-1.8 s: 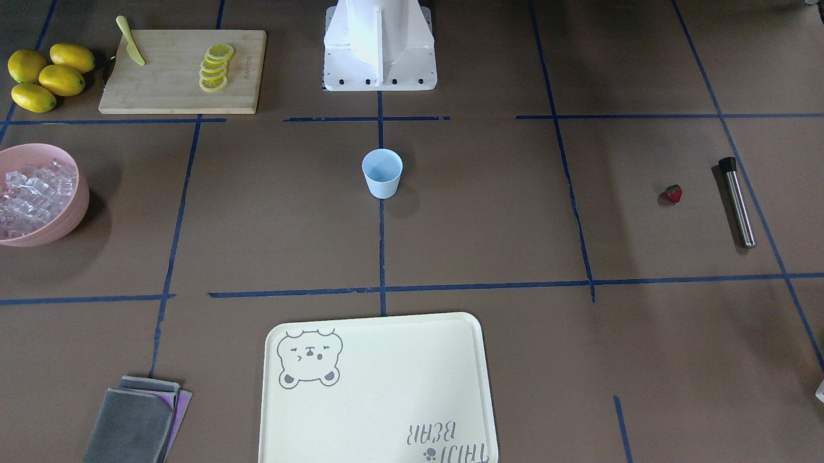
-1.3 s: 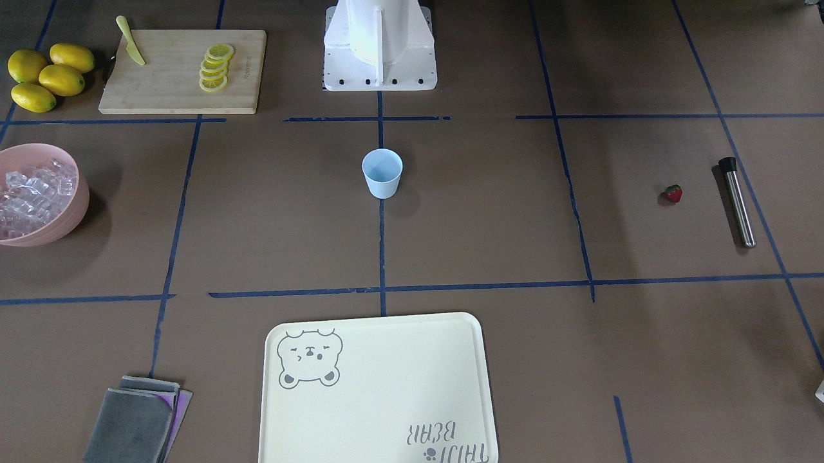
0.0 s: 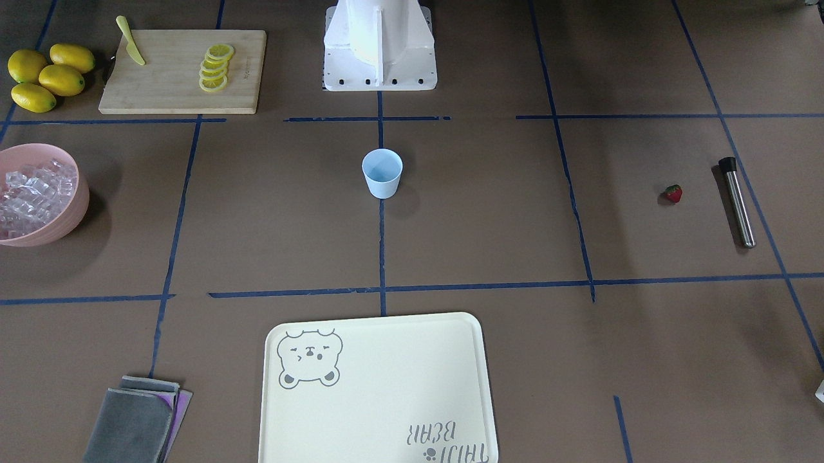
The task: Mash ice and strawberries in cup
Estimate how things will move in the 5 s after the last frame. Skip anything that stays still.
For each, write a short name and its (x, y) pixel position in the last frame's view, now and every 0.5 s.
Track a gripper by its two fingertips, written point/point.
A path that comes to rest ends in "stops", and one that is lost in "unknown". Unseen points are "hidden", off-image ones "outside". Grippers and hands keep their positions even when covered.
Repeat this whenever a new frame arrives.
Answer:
robot's right gripper: outside outside outside outside (4, 160)/outside (22, 161)/outside (27, 164)/outside (30, 168)/outside (33, 174)/outside (31, 174)/(2, 182) (24, 176)/(12, 179)

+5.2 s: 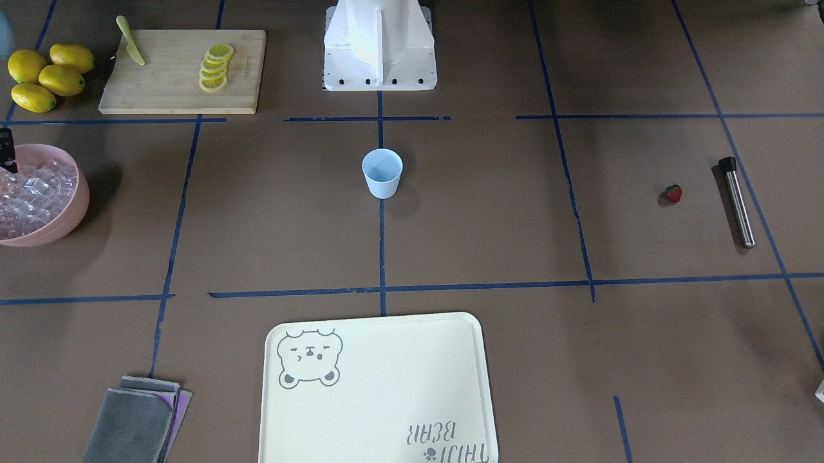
clear ice cube: (5, 174) hidden hidden hidden (177, 166) (279, 161) (368, 156) (376, 156) hidden hidden hidden
robot's right gripper: (16, 170)/(3, 173) outside outside (66, 173)/(50, 176) (241, 154)/(228, 156) (341, 151)/(329, 152) (374, 154)/(363, 155) (382, 153)/(371, 154) (387, 154)/(376, 155) (401, 154)/(360, 156) (403, 153)/(357, 156)

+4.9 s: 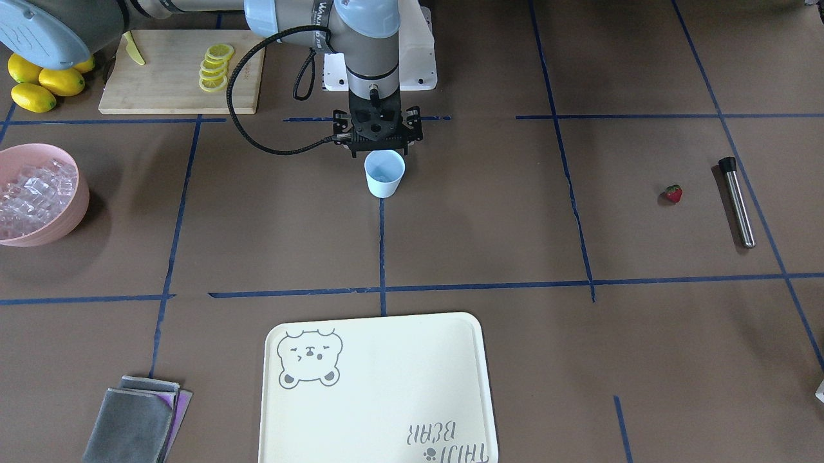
robot's right gripper: (403, 153)/(357, 156) (391, 155)/(343, 157) (303, 152)/(250, 154) (196, 149)/(137, 151) (105, 152)/(50, 153) (69, 178)/(18, 173) (60, 189)/(10, 180) (53, 186)/(6, 179) (50, 189)/(9, 183) (54, 191)/(16, 185) (60, 190)/(23, 185)

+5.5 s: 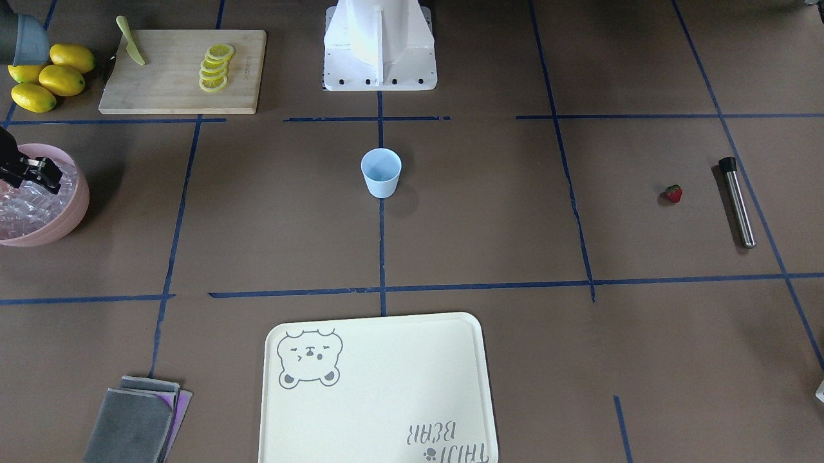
clear ice cube: (37, 188) (37, 188) (62, 186) (142, 178) (223, 171) (298, 166) (358, 166) (383, 168) (382, 171) (381, 174) hidden
robot's right gripper: (58, 190)/(24, 185) (51, 190)/(31, 187) (45, 184)/(32, 183) (77, 184)/(63, 183) (204, 178)/(190, 178) (318, 163)/(305, 163) (383, 160)/(371, 159) (390, 167)/(379, 166) (390, 167)/(375, 166) (395, 166)/(367, 164) (399, 158)/(363, 155)

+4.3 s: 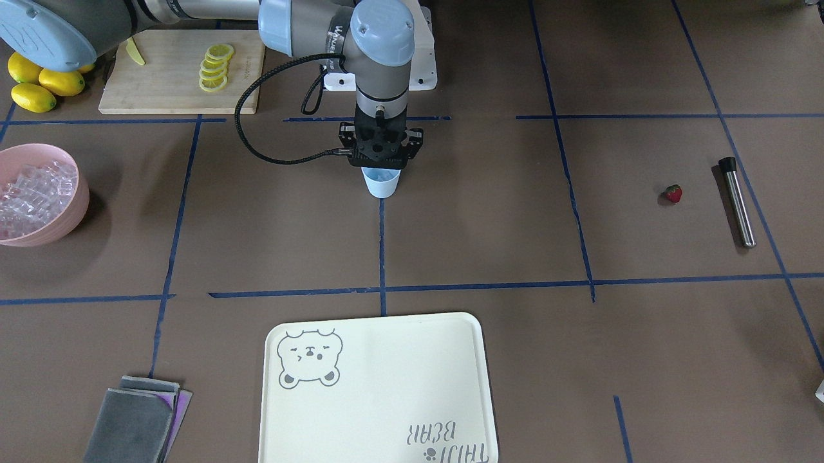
robot's right gripper: (394, 166)/(368, 164) (397, 163)/(367, 161) (392, 152)/(343, 149) (296, 147)/(241, 147) (184, 160)/(125, 158) (79, 176)/(22, 173) (44, 200)/outside (41, 208)/outside (34, 208)/outside (33, 212)/outside (38, 211)/(2, 207)

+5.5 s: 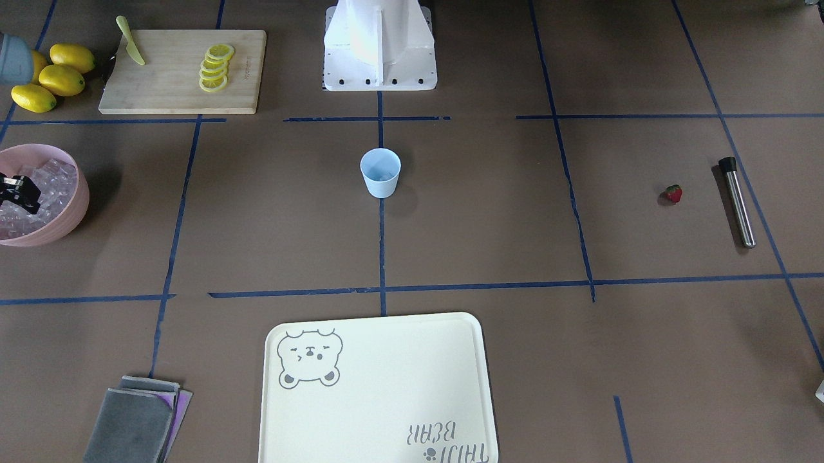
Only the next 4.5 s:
clear ice cube: (18, 208) (18, 208) (22, 204) (36, 192) (50, 180) (112, 170) (225, 160) (338, 149) (372, 149) (377, 153)
robot's right gripper: (38, 210)/(5, 206) (40, 209)/(8, 205) (38, 209)/(11, 206) (33, 206)/(17, 204) (33, 178)/(15, 176) (146, 166)/(127, 166) (292, 144)/(275, 144) (366, 143)/(350, 143) (385, 153)/(370, 152) (387, 155)/(372, 154)

